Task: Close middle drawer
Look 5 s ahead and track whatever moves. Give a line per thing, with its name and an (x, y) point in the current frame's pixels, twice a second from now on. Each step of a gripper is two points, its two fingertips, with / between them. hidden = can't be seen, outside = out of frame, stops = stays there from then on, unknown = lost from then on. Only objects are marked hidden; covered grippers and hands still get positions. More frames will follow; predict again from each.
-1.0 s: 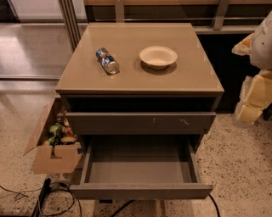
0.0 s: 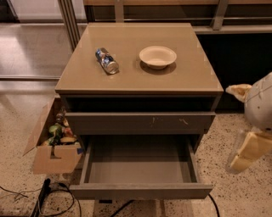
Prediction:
robot gripper: (227, 89)/(230, 170) (219, 117)/(221, 170) (212, 144)/(212, 169) (209, 157)/(210, 160) (203, 165)/(204, 169) (192, 182)/(193, 186) (185, 190)/(186, 193) (184, 188)/(185, 191) (179, 191)/(179, 194) (174, 201)/(174, 204) (169, 203)/(169, 207)

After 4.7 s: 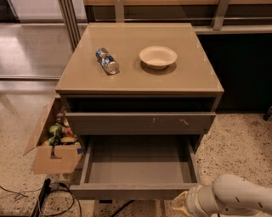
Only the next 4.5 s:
gray drawer: (141, 169) (141, 169) (141, 169) (141, 169) (141, 165) (141, 158) (141, 155) (141, 154) stops
robot gripper: (172, 204)/(173, 207) (168, 203)/(168, 206) (163, 202)/(163, 205) (159, 199)/(159, 202) (159, 186)/(154, 203) (154, 179)/(153, 185) (152, 175)/(152, 178) (152, 174)/(152, 176) (151, 172)/(152, 174) (154, 166)/(149, 186)

